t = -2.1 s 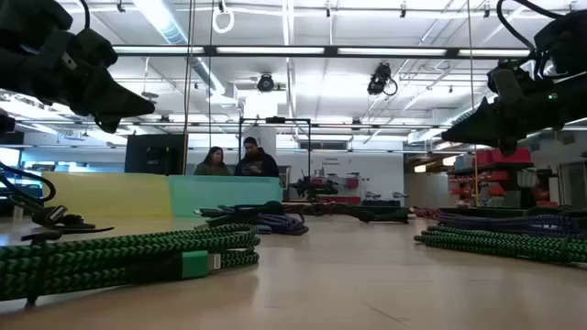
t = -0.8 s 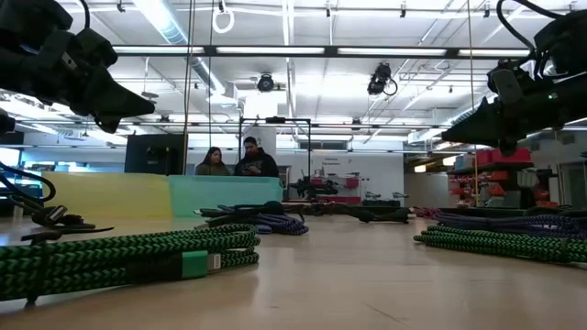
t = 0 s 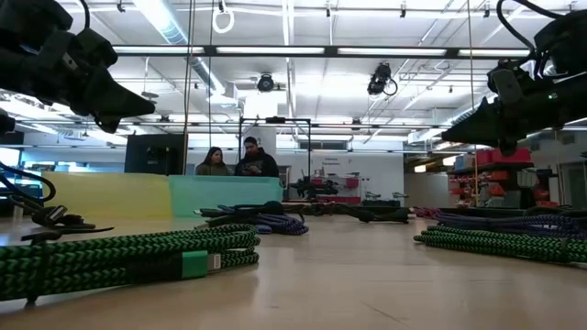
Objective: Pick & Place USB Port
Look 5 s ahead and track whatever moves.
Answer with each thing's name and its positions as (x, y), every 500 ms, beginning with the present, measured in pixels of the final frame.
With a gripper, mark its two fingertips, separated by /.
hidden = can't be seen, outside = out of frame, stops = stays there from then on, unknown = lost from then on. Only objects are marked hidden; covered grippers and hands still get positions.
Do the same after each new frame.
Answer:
thin black USB cable: (57, 218) (57, 218) (57, 218) (57, 218) (57, 218) (57, 218) (57, 218) (59, 218) (86, 197) (158, 115) (147, 98)
robot's left gripper: (153, 111)/(152, 110) (153, 111)/(152, 110) (160, 82)/(159, 81) (124, 48)/(122, 46) (85, 86)/(85, 86) (92, 157)/(63, 153) (70, 194)/(24, 196) (69, 220)/(26, 225) (76, 208)/(73, 209) (169, 98)/(167, 99) (148, 55)/(149, 55)
robot's right gripper: (441, 138)/(441, 138) (441, 138)/(441, 138) (441, 138)/(441, 138) (441, 138)/(441, 138) (441, 138)/(441, 138) (441, 138)/(441, 138) (441, 138)/(441, 138) (441, 138)/(441, 138) (441, 138)/(441, 138) (441, 138)/(441, 139) (435, 111)/(435, 112)

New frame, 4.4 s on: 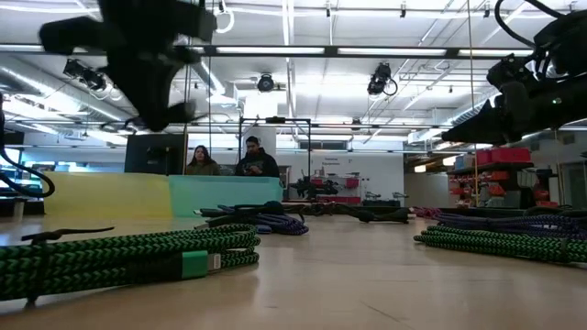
thin black USB cable: (160, 118) (149, 102) (138, 85) (127, 144) (123, 175) hidden hidden hidden hidden hidden hidden
robot's left gripper: (160, 122)/(158, 122) (155, 51)/(155, 51) (140, 92)/(141, 92) (136, 147)/(137, 147) (123, 169)/(126, 169) (123, 166)/(138, 166) (156, 131)/(167, 125) (197, 53)/(192, 35) (192, 45)/(182, 23) stops
robot's right gripper: (441, 138)/(441, 139) (436, 120)/(437, 121) (438, 63)/(438, 64) (446, 41)/(445, 43) (433, 69)/(433, 70) (425, 89)/(424, 90) (389, 62)/(391, 65) (319, 117)/(324, 118) (319, 164)/(322, 156) (326, 202)/(326, 191) (317, 201)/(317, 190)

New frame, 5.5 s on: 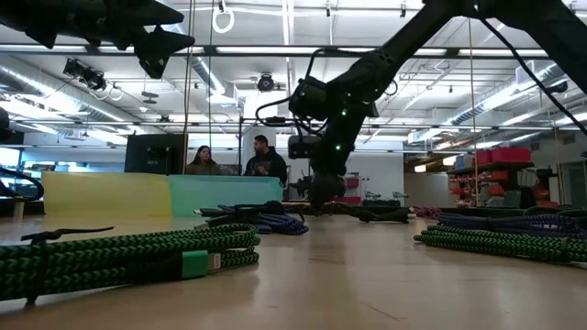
thin black USB cable: (315, 209) (315, 209) (315, 209) (313, 208) (308, 196) (303, 130) (265, 42) hidden hidden hidden hidden
robot's left gripper: (193, 41)/(182, 21) (192, 42)/(181, 22) (192, 43)/(181, 23) (192, 43)/(181, 23) (192, 48)/(181, 29) (191, 62)/(183, 44) (207, 39)/(202, 19) (228, 17)/outside outside outside outside
robot's right gripper: (311, 210)/(312, 197) (316, 216)/(316, 204) (313, 216)/(315, 206) (312, 215)/(312, 214) (309, 198)/(309, 198) (315, 125)/(315, 125) (277, 5)/(277, 5) outside outside outside outside

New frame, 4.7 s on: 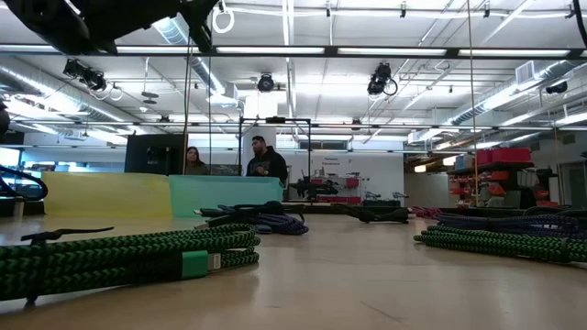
thin black USB cable: hidden hidden hidden (221, 20) (172, 105) (138, 129) hidden hidden hidden hidden hidden
robot's left gripper: outside outside outside (236, 47)/(236, 46) (162, 131)/(163, 131) (122, 157)/(125, 156) (127, 159)/(141, 158) (200, 104)/(200, 91) (198, 102)/(196, 87) stops
robot's right gripper: outside outside outside (288, 50)/(293, 49) (326, 104)/(331, 101) (322, 108)/(329, 105) (324, 108)/(332, 106) (367, 150)/(376, 147) (390, 171)/(400, 169) (423, 214)/(436, 213) (429, 222)/(431, 221)

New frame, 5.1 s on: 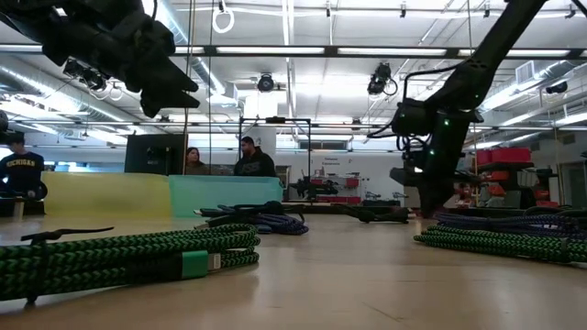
pink braided USB cable: (431, 213) (383, 141) (334, 69) (294, 14) (287, 28) (281, 42) (265, 71) (235, 123) (217, 154) hidden hidden
robot's left gripper: (198, 104)/(197, 89) (215, 64)/(212, 46) (233, 24)/(228, 4) (252, 16)/outside outside outside (267, 86)/(267, 85) (235, 132)/(236, 132) (229, 164)/(230, 163) (237, 155)/(247, 147) (235, 154)/(246, 146)
robot's right gripper: (421, 220)/(422, 220) (327, 110)/(328, 111) (298, 30)/(298, 31) (287, 14)/(287, 16) (282, 22)/(283, 23) (280, 27)/(281, 28) (283, 43)/(290, 52) (284, 42)/(290, 52) (283, 40)/(289, 50) (283, 43)/(290, 53) (284, 45)/(290, 55)

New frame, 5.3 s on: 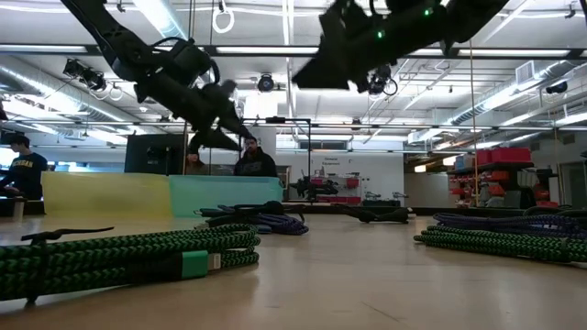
bundled black USB cable: (372, 214) (372, 214) (372, 214) (372, 214) (370, 211) (357, 199) (335, 146) (307, 65) (283, 27) (282, 26) (281, 22)
robot's left gripper: (244, 147)/(252, 135) (239, 115)/(235, 95) (226, 129)/(221, 109) (224, 132)/(219, 113) (224, 132)/(219, 114) (229, 128)/(224, 110) (267, 91)/(262, 78) (284, 20)/(282, 7) (285, 9)/outside (284, 10)/(283, 4) (284, 11)/(284, 6)
robot's right gripper: (293, 84)/(299, 89) (332, 139)/(334, 139) (348, 182)/(349, 181) (349, 201)/(350, 197) (352, 214)/(353, 209) (351, 219)/(351, 218) (290, 75)/(290, 76) outside (268, 1)/(268, 1) (271, 3)/(271, 3) outside

